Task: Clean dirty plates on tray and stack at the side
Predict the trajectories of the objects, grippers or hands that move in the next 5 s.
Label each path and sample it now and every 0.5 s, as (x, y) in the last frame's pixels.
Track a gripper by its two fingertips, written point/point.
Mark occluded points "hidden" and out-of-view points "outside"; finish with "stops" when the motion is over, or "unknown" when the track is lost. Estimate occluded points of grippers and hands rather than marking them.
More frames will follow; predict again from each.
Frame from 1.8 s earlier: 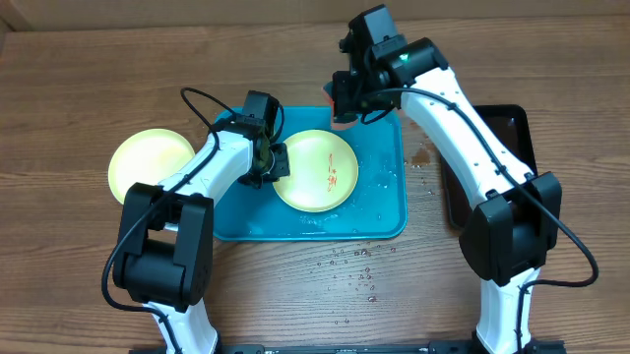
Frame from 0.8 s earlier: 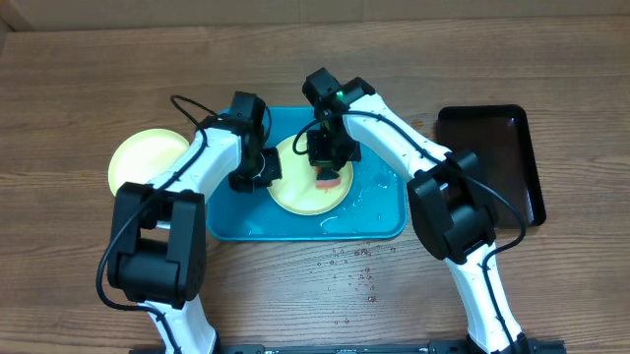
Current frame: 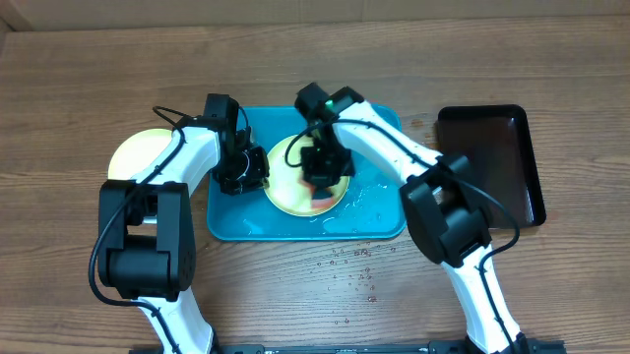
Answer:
yellow plate: (306, 175) (304, 169) (304, 177) (307, 170) (307, 174) (305, 170) (281, 159) (220, 160) (187, 152) (209, 114) (228, 103)
pink and dark green sponge: (319, 193) (316, 160) (311, 202) (332, 167) (307, 193) (333, 166) (328, 124) (330, 111) (340, 112) stops
robot's left gripper: (266, 185)/(266, 185) (266, 185)/(266, 185) (264, 186)/(265, 186) (267, 185)/(267, 185) (267, 184)/(267, 184) (268, 181)/(268, 181) (241, 161)/(242, 161) (161, 172)/(161, 172) (148, 154)/(148, 154) (182, 111)/(182, 111) (195, 105)/(195, 105)
robot's right gripper: (322, 186)/(322, 186) (308, 157)/(308, 157) (315, 198)/(315, 198) (335, 162)/(335, 162) (294, 191)/(295, 191) (348, 159)/(348, 159) (321, 107)/(321, 107) (331, 103)/(331, 103) (337, 102)/(337, 102) stops

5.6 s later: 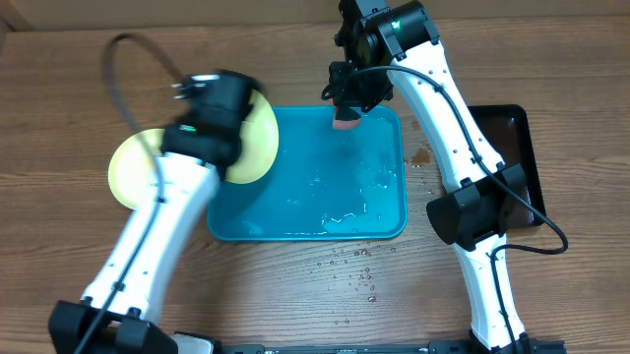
yellow plate: (242, 136) (170, 156) (145, 172) (152, 168) stops
pink and dark green sponge: (345, 114) (345, 114) (345, 115) (397, 105) (482, 110) (480, 147) (479, 157) stops
robot's left gripper: (194, 139)/(194, 138) (113, 177)/(113, 177) (109, 211)/(115, 203) (117, 191)/(137, 172) (164, 151)/(190, 140) (187, 145)/(231, 135) stops
robot's right gripper: (342, 104)/(342, 104) (342, 104)/(342, 104) (343, 106)/(343, 106) (395, 96)/(396, 96) (489, 96)/(491, 97) (486, 137)/(499, 142) (472, 100)/(504, 112) (498, 85)/(565, 99) (560, 98)/outside (545, 57)/(621, 69) (480, 162)/(534, 163)

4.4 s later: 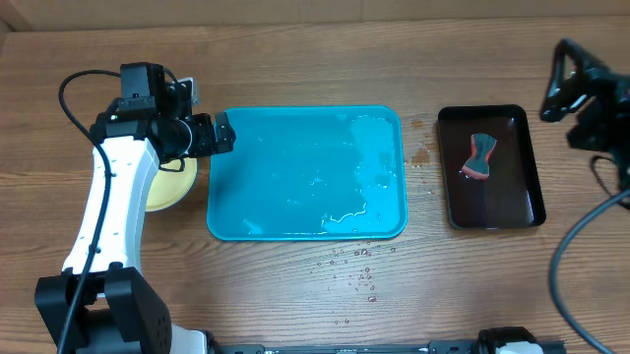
robot's left gripper: (189, 145)/(233, 135) (189, 145)/(233, 135) (189, 145)/(233, 135) (189, 145)/(233, 135) (189, 145)/(233, 135) (172, 122)/(221, 118) (170, 175)/(225, 180) (177, 201)/(231, 207) stops
robot's right gripper: (554, 48)/outside (484, 152)/(540, 154) (467, 191)/(516, 191) (461, 197)/(509, 197) stops

